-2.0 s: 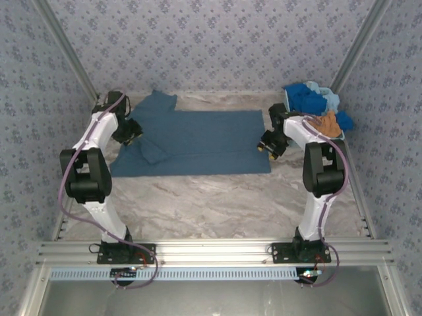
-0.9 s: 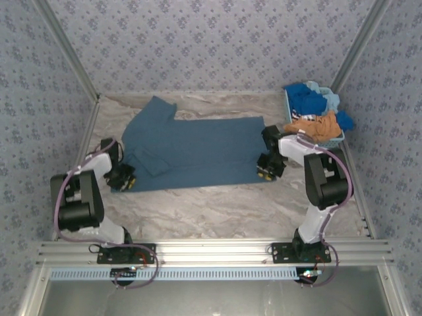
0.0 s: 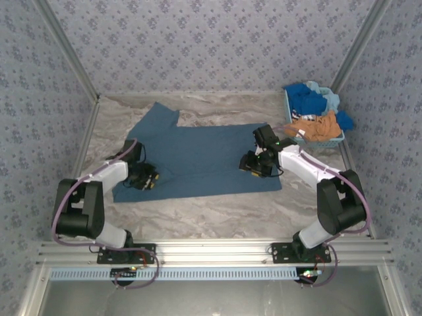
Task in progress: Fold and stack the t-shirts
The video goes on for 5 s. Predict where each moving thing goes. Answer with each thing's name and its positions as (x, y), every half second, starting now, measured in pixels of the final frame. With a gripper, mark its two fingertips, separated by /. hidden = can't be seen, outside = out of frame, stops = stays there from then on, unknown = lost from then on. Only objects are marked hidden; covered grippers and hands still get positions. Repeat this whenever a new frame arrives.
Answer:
slate blue t-shirt: (192, 158) (192, 158) (192, 158) (192, 158) (190, 162) (187, 169) (187, 173) stops
robot's left gripper: (153, 184)/(156, 179) (162, 165)/(162, 165) (169, 152)/(178, 147) (139, 170)/(142, 166) (133, 187)/(135, 182) (125, 199)/(127, 194) (123, 153)/(128, 145) (141, 111)/(147, 103) (142, 112)/(150, 104) (140, 114)/(148, 107) (149, 119)/(157, 113)
robot's right gripper: (242, 169)/(252, 173) (244, 169)/(252, 173) (243, 170)/(253, 175) (251, 171)/(258, 174) (258, 180)/(265, 183) (255, 197)/(262, 201) (260, 163)/(270, 167) (265, 136)/(274, 140) (263, 138)/(269, 140) (265, 140)/(265, 140) (264, 141)/(265, 141)

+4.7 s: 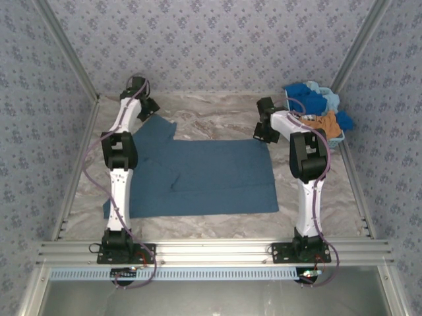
slate blue t-shirt: (187, 173) (187, 173) (187, 173) (188, 174) (193, 178) (193, 188) stops
robot's left gripper: (146, 117)/(154, 110) (149, 119)/(155, 114) (152, 118)/(152, 118) (143, 122)/(144, 122) (134, 151)/(134, 151) (128, 171)/(128, 171) (124, 184)/(124, 183) (122, 188)/(122, 188) (123, 205)/(124, 205) (118, 201)/(126, 194) (130, 176)/(133, 171)
robot's right gripper: (265, 140)/(265, 141) (264, 141)/(265, 141) (264, 142)/(265, 142) (266, 138)/(266, 138) (267, 148)/(268, 148) (274, 163)/(274, 163) (274, 171)/(274, 171) (274, 178)/(275, 178) (271, 178)/(281, 181) (269, 178)/(276, 180) (259, 174)/(263, 175)

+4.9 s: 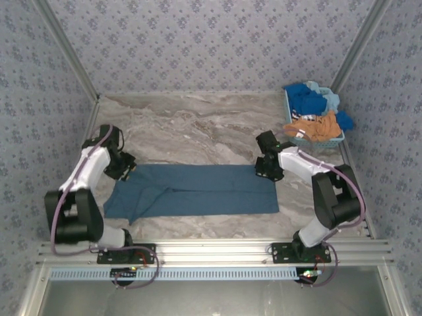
slate blue t-shirt: (193, 190) (193, 190) (193, 190) (194, 185) (196, 173) (198, 166) stops
robot's left gripper: (127, 177)/(131, 171) (121, 186)/(124, 181) (129, 168)/(132, 163) (142, 168)/(144, 165) (145, 147)/(151, 140) (151, 162)/(158, 156) (158, 166)/(163, 162) (165, 178)/(168, 176) (154, 169)/(162, 164) (173, 173)/(180, 170) (169, 171)/(177, 166)
robot's right gripper: (262, 175)/(266, 176) (257, 171)/(261, 172) (256, 167)/(259, 168) (247, 163)/(251, 164) (250, 144)/(256, 146) (240, 142)/(248, 146) (241, 148)/(249, 151) (242, 152)/(250, 155) (241, 153)/(250, 156) (241, 154)/(250, 157) (236, 152)/(244, 155)

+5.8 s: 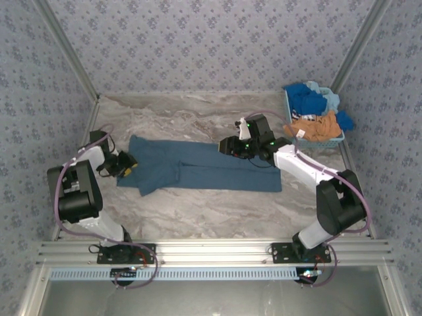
robot's left gripper: (130, 171)/(135, 166) (137, 171)/(141, 168) (135, 166)/(136, 166) (132, 165)/(137, 161) (127, 160)/(133, 155) (130, 157)/(133, 155) (130, 151)/(130, 150) (131, 138)/(131, 138) (133, 139)/(134, 138) (133, 145)/(139, 141) (154, 163)/(157, 160)
robot's right gripper: (219, 149)/(227, 151) (219, 149)/(226, 151) (219, 150)/(226, 152) (219, 151)/(226, 153) (220, 152)/(227, 154) (220, 152)/(227, 154) (220, 152)/(228, 154) (221, 151)/(228, 154) (222, 154)/(229, 156) (242, 154)/(249, 158) (258, 162)/(266, 164)

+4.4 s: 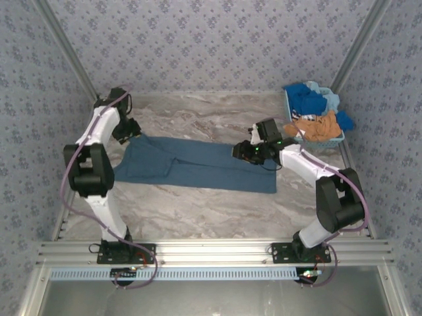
slate blue t-shirt: (194, 163) (200, 160) (206, 157) (217, 156) (215, 155) (214, 155) (214, 155) (214, 155) (212, 152) (210, 149) (208, 146)
robot's left gripper: (127, 142)/(135, 137) (153, 169)/(156, 167) (168, 136)/(171, 133) (195, 122)/(198, 119) (183, 117)/(192, 111) (195, 203)/(204, 196) (198, 214)/(207, 207) (198, 221)/(207, 215) (203, 220)/(205, 219) (190, 224)/(190, 224) (188, 192)/(188, 192)
robot's right gripper: (233, 155)/(241, 158) (258, 160)/(266, 162) (255, 187)/(264, 190) (231, 197)/(239, 203) (230, 188)/(240, 195) (251, 194)/(262, 198) (249, 197)/(260, 201) (246, 205)/(255, 207) (246, 209)/(246, 209) (241, 219)/(241, 219) (238, 196)/(238, 197)

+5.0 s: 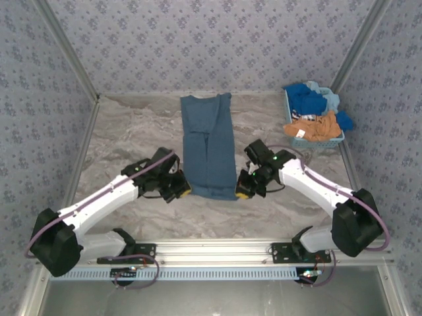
slate blue t-shirt: (208, 146) (207, 139) (207, 137) (207, 137) (207, 137) (207, 138) (207, 144) (204, 158) (203, 154) (203, 150) (203, 148)
robot's left gripper: (188, 192)/(188, 191) (182, 158)/(182, 157) (180, 148)/(187, 140) (175, 180)/(181, 171) (183, 179)/(186, 172) (186, 171)/(186, 171) (183, 175)/(183, 175) (179, 185)/(179, 184) (175, 159)/(175, 159) (176, 134)/(177, 133) (171, 126)/(178, 117)
robot's right gripper: (238, 196)/(238, 196) (232, 152)/(232, 152) (228, 139)/(237, 145) (235, 163)/(245, 168) (230, 170)/(238, 175) (228, 173)/(229, 173) (225, 178)/(226, 178) (222, 192)/(222, 192) (224, 167)/(224, 167) (225, 138)/(225, 139) (227, 117)/(235, 126)

